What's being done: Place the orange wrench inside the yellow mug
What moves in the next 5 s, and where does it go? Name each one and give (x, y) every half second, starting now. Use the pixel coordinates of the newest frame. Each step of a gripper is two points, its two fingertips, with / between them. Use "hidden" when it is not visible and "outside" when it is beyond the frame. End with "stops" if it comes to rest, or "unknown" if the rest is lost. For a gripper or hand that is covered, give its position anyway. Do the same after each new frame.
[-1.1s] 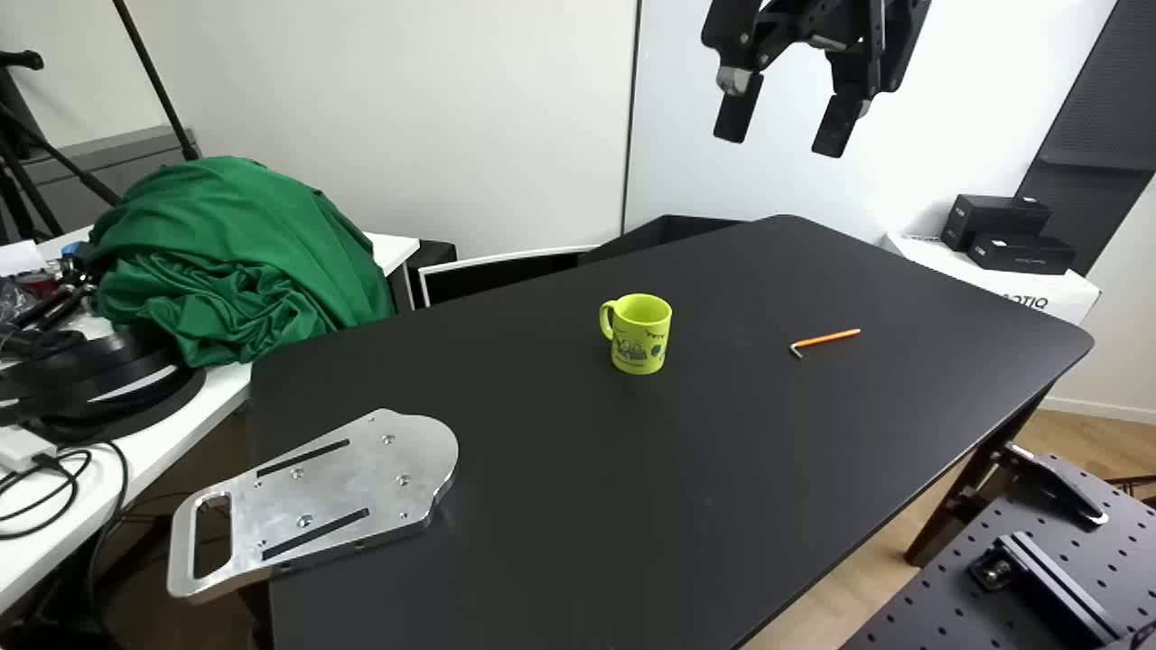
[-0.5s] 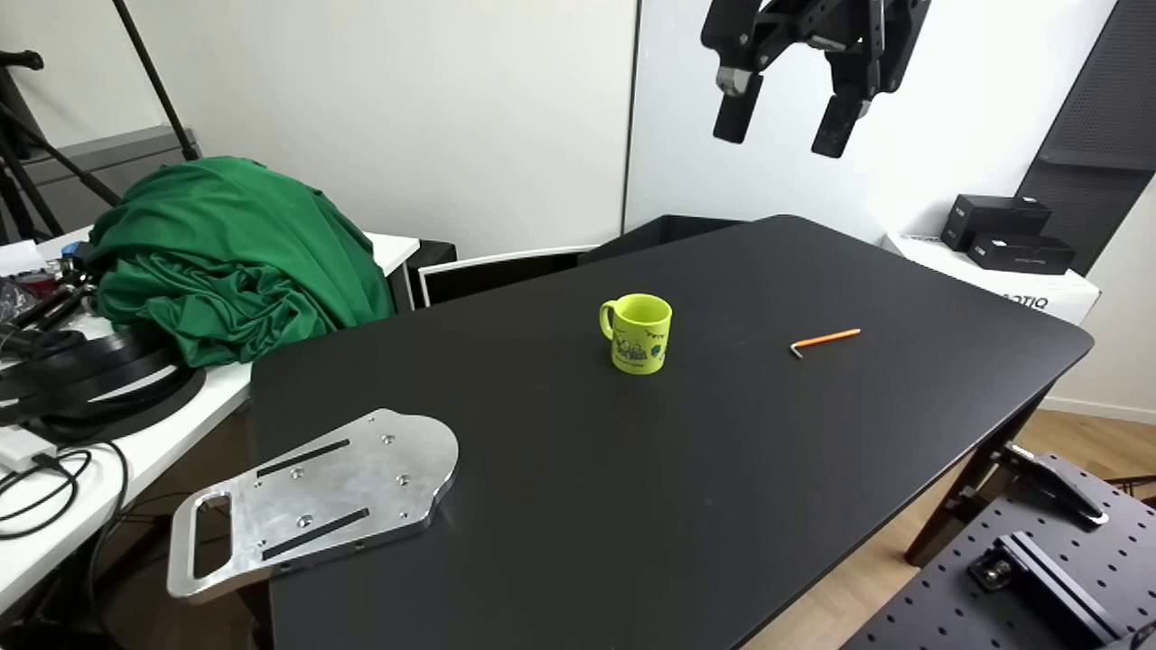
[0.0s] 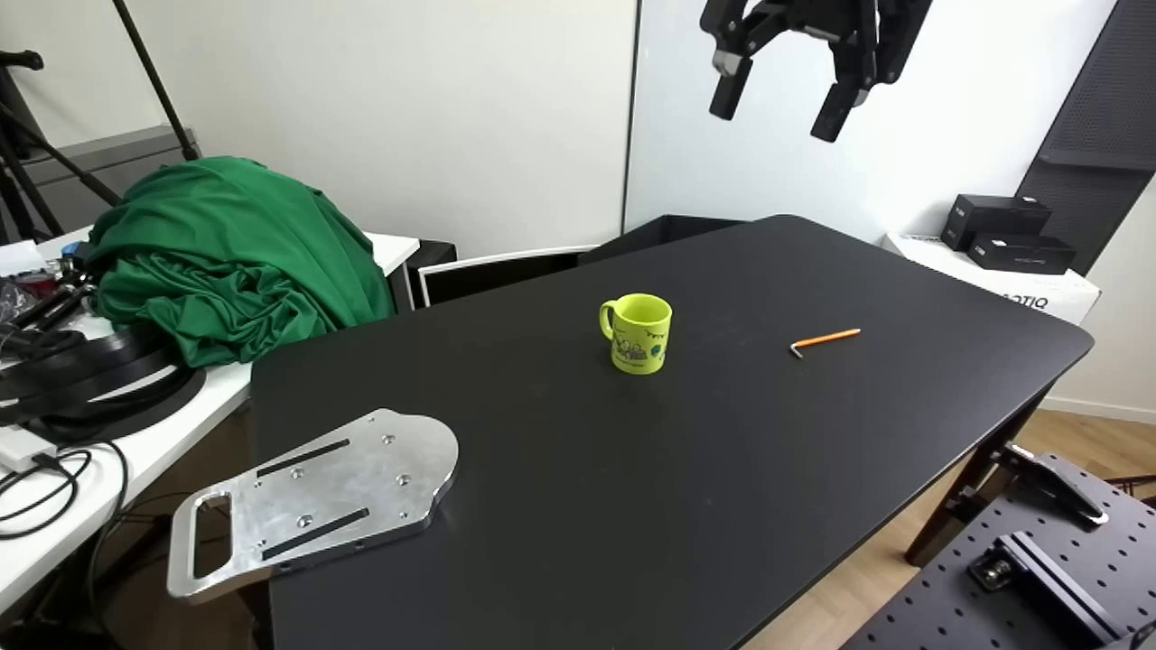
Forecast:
gripper: (816, 135)/(723, 114) (820, 124)/(735, 95) (850, 128)/(780, 99) (857, 143)/(804, 112) (847, 197)/(808, 166) (844, 201)/(807, 169) (847, 207)/(810, 176) (858, 276)/(824, 245) (843, 317)/(809, 286) (827, 324)/(794, 293) (840, 349)/(804, 319)

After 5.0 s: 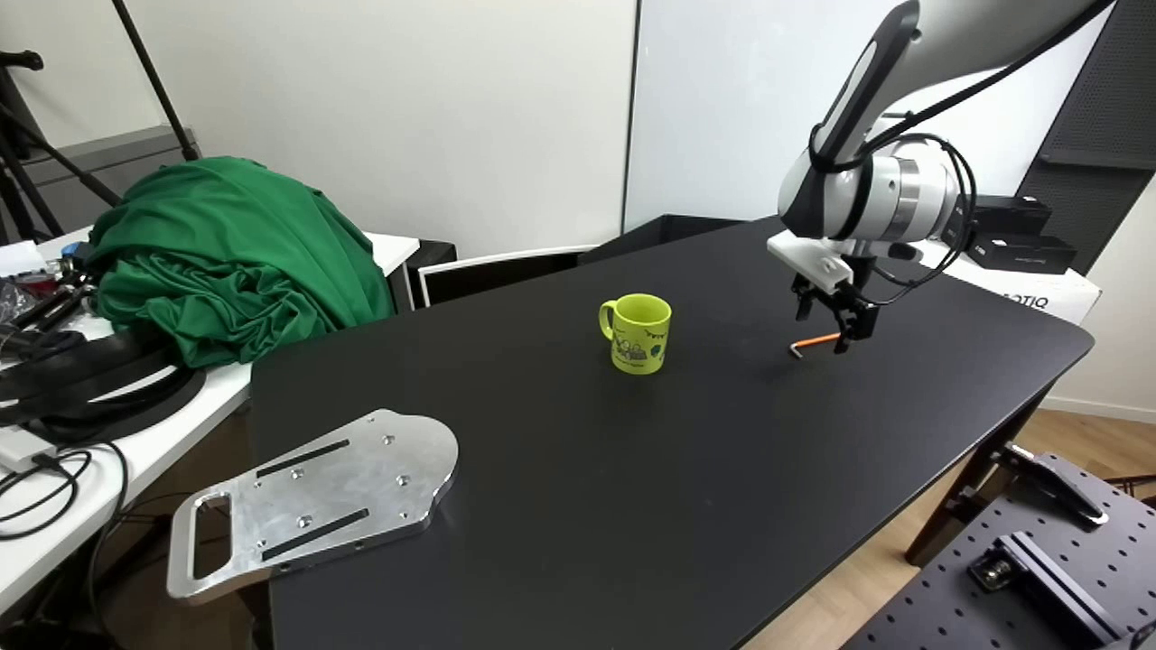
orange hex wrench: (824, 339) (824, 339) (826, 334) (809, 315) (779, 290) (748, 251) (718, 230) (683, 223) (659, 234) (645, 258) (632, 280)
gripper: (840, 349)/(804, 319) (835, 354)/(808, 331) (829, 338)/(820, 330) (844, 324)/(841, 321) (798, 303)/(796, 301) (751, 249)/(749, 247) (728, 235)/(725, 234) (684, 222)/(681, 221) (659, 249)/(656, 247) (636, 260)/(632, 259) (635, 289)/(631, 287)

